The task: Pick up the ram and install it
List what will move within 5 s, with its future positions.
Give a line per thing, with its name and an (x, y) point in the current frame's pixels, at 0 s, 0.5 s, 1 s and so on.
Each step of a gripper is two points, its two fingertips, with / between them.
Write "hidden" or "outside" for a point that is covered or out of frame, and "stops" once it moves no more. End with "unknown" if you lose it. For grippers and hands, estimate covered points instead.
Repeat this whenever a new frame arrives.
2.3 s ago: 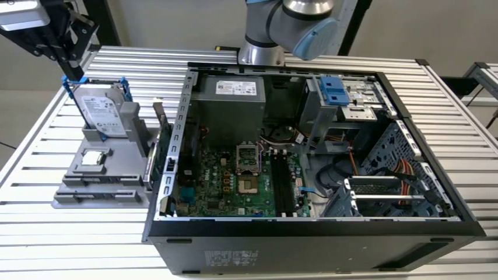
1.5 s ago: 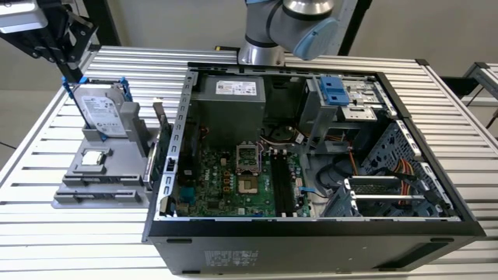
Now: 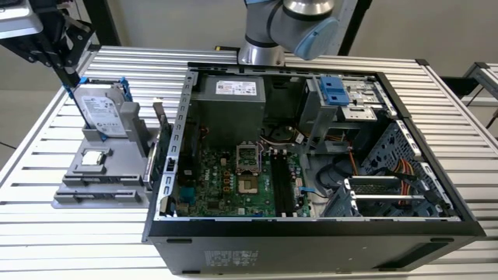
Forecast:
gripper: (73, 83)/(73, 83) (72, 86)/(72, 86) (71, 88)/(71, 88) (69, 91)/(69, 91) (68, 93)/(68, 93) (66, 95)/(66, 95) (65, 97)/(65, 97) (64, 99)/(64, 99) (62, 102)/(62, 102) (61, 104)/(61, 104) (59, 107)/(59, 107)

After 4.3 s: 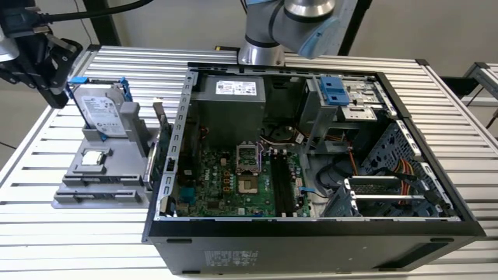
gripper: (61, 103)/(61, 103) (60, 106)/(60, 106) (58, 109)/(58, 109) (56, 112)/(56, 112) (55, 113)/(55, 113) (51, 114)/(51, 114) (49, 116)/(49, 116) (46, 119)/(46, 119) stops

